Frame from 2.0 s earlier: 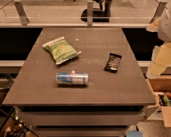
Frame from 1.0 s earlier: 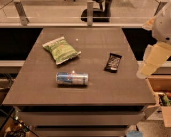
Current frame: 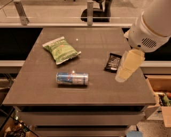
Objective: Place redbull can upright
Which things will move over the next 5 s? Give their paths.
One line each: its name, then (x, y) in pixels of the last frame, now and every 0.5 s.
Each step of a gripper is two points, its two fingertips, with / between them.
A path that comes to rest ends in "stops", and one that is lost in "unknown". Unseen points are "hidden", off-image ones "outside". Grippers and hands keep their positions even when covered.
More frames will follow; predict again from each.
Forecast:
robot gripper: (120, 81)/(125, 36) (109, 86)/(115, 40) (105, 87)/(112, 41) (103, 86)/(110, 41) (99, 84)/(104, 42) (93, 84)/(98, 44) (85, 87)/(90, 48) (79, 89)/(84, 51) (74, 93)/(78, 56) (68, 95)/(73, 59) (67, 95)/(72, 60)

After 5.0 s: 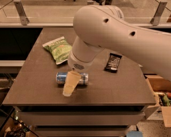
blue and silver Red Bull can: (72, 79) (72, 79) (72, 79) (72, 78) (73, 77) (73, 77) (73, 76) (76, 71) (79, 65) (78, 59) (76, 55)
robot gripper: (67, 95)/(72, 60) (66, 95)/(70, 60) (66, 94)/(69, 62) (67, 90)/(69, 66) (68, 85)/(70, 70) (68, 82)/(70, 72) (69, 81)/(70, 72) (72, 76)/(73, 66) (75, 70)/(77, 60) (73, 62)/(75, 52) (70, 57)/(72, 46)

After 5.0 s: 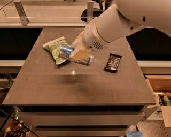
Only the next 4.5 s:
blue and silver Red Bull can: (76, 55) (74, 55) (72, 55) (68, 54) (63, 52) (62, 55) (67, 63) (64, 70) (56, 84) (50, 94)
robot gripper: (70, 57)/(72, 46) (68, 57)/(70, 46) (67, 56)/(69, 45) (63, 54)/(64, 44) (59, 52)/(58, 42) (57, 51)/(57, 43) (58, 48)/(57, 45) (56, 49)/(56, 44) (54, 54)/(55, 41) (53, 57)/(54, 39)

